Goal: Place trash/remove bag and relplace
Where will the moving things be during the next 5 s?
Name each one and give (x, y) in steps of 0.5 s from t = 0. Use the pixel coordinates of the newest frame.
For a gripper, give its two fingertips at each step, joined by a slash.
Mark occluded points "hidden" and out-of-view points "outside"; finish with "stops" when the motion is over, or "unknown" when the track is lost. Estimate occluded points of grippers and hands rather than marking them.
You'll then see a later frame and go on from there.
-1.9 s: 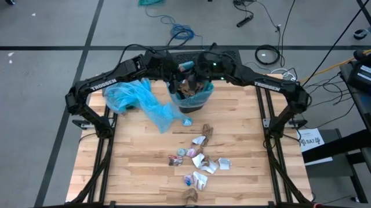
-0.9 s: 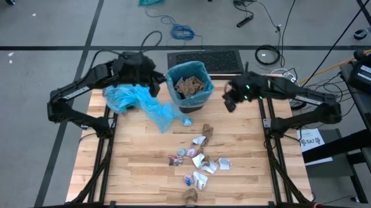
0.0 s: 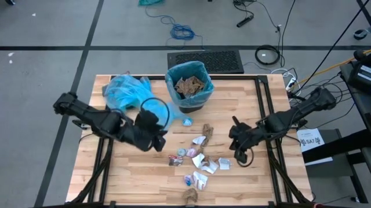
large crumpled white paper: (205, 164) (205, 164) (203, 163) (206, 159) (200, 126) (194, 83) (194, 80) (196, 86) stops
robot's left gripper: (164, 126)/(168, 131) (161, 139)/(164, 143) (151, 143)/(154, 148) (146, 137)/(148, 143) (153, 137)/(155, 142) (160, 133)/(162, 137) (161, 131)/(163, 135) (162, 132)/(163, 136) (162, 134)/(161, 138) (158, 137)/(157, 141) (158, 138)/(158, 141)
robot's right gripper: (230, 149)/(230, 149) (217, 162)/(218, 157) (210, 166)/(213, 161) (213, 160)/(213, 160) (209, 125)/(209, 125) (199, 75)/(199, 75) (199, 77)/(203, 73) (219, 101)/(224, 97) (221, 147)/(227, 143) (229, 163)/(231, 157) (225, 163)/(226, 160)

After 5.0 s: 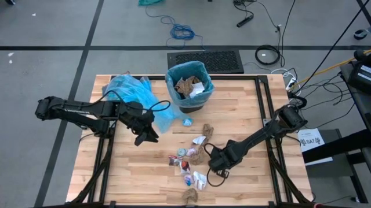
square white paper scrap: hidden hidden hidden (217, 159) (219, 159) (221, 158) (206, 128) (192, 97) (189, 91) stops
robot's left gripper: (158, 138)/(158, 141) (164, 134)/(163, 137) (167, 133)/(168, 136) (168, 134)/(168, 138) (167, 137)/(167, 140) (168, 135)/(169, 138) (170, 125)/(173, 128) (172, 123)/(174, 126) (174, 113)/(175, 117) (183, 120)/(184, 125) (189, 123)/(190, 128)
robot's right gripper: (225, 163)/(226, 160) (221, 136)/(221, 136) (224, 135)/(224, 134) (218, 156)/(222, 151) (217, 161)/(221, 156) (222, 148)/(222, 148) (205, 111)/(205, 111) (189, 81)/(190, 79) (200, 75)/(204, 72) (227, 78)/(231, 75) (243, 81)/(247, 77)

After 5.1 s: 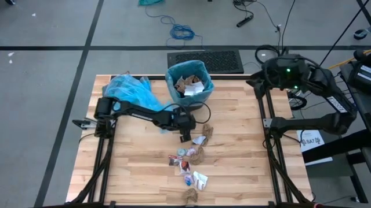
small blue cup: hidden hidden hidden (181, 95) (180, 77) (179, 90) stops
twisted brown paper: (207, 133) (207, 133) (207, 133) (207, 133) (207, 133) (207, 133) (207, 133) (206, 134) (204, 135) (197, 108) (191, 82)
robot's left gripper: (188, 122)/(189, 126) (188, 122)/(188, 123) (188, 130)/(188, 130) (180, 98)/(180, 98) (178, 82)/(178, 82) (177, 75)/(180, 79) (171, 83)/(174, 87) (163, 107)/(167, 111) (167, 127)/(170, 132) (171, 127)/(174, 131) (171, 126)/(174, 130)
robot's right gripper: (246, 81)/(250, 77) (251, 82)/(255, 78) (249, 81)/(253, 77) (241, 95)/(245, 93) (224, 113)/(227, 111) (220, 117)/(222, 115) (216, 131)/(216, 125) (208, 137)/(206, 131) (213, 135)/(212, 135) (214, 107)/(214, 107) (194, 84)/(194, 84)

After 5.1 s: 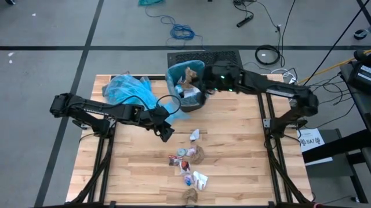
small pink cup: (191, 153) (191, 153) (191, 153) (191, 153) (191, 153) (192, 153) (193, 153) (193, 153) (191, 154) hidden (182, 101)
red and silver wrapper: (175, 160) (175, 160) (175, 160) (175, 160) (174, 163) (173, 168) stops
robot's left gripper: (171, 126)/(174, 130) (170, 130)/(173, 135) (170, 133)/(173, 138) (177, 131)/(179, 137) (182, 144)/(183, 151) (183, 151)/(183, 152) (189, 149)/(189, 149) (191, 150)/(192, 155) (193, 150)/(192, 159) (190, 147)/(190, 148) (183, 106)/(183, 106)
robot's right gripper: (189, 81)/(189, 81) (188, 78)/(192, 73) (206, 76)/(210, 70) (230, 93)/(232, 87) (242, 102)/(244, 96) (246, 101)/(248, 95) (246, 100)/(248, 94) (246, 101)/(248, 94) (246, 101)/(248, 94) (246, 100)/(248, 94) (235, 103)/(239, 97)

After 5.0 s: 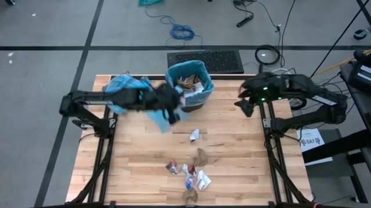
small folded white paper: (195, 135) (195, 135) (195, 135) (195, 135) hidden hidden hidden hidden (206, 99) (199, 84) (194, 74)
small pink cup: (182, 101) (181, 75) (193, 77) (194, 79) (194, 79) (194, 79) (194, 79) (194, 79) (194, 79) hidden hidden
robot's left gripper: (182, 102)/(183, 103) (180, 72)/(182, 75) (178, 69)/(181, 75) (166, 90)/(170, 95) (173, 122)/(176, 127) (171, 131)/(173, 136) (175, 137)/(177, 142) (176, 126)/(179, 130) (178, 119)/(180, 126) stops
robot's right gripper: (234, 103)/(238, 97) (219, 103)/(224, 100) (211, 112)/(216, 107) (204, 126)/(204, 118) (204, 136)/(201, 129) (198, 138)/(195, 134) (204, 132)/(204, 132) (217, 126)/(217, 126) (204, 105)/(204, 105) (192, 88)/(192, 88) (192, 79)/(192, 78)

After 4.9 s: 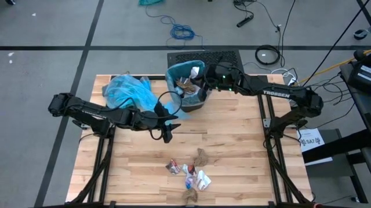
small folded white paper: (194, 73) (194, 79) (194, 83) (193, 86) (193, 90) stops
robot's left gripper: (179, 118)/(181, 124) (179, 118)/(181, 124) (179, 118)/(181, 124) (177, 111)/(180, 117) (179, 120)/(181, 126) (166, 153)/(165, 161) (171, 165)/(168, 172) (173, 164)/(170, 171) (172, 168)/(172, 168) (178, 166)/(178, 167) (177, 168)/(177, 173)
robot's right gripper: (191, 80)/(191, 80) (191, 80)/(194, 76) (204, 85)/(206, 80) (223, 104)/(227, 101) (225, 130)/(228, 126) (228, 158)/(230, 152) (229, 172)/(232, 167) (230, 176)/(233, 171) (230, 175)/(233, 170) (227, 172)/(230, 167) (226, 173)/(229, 168)

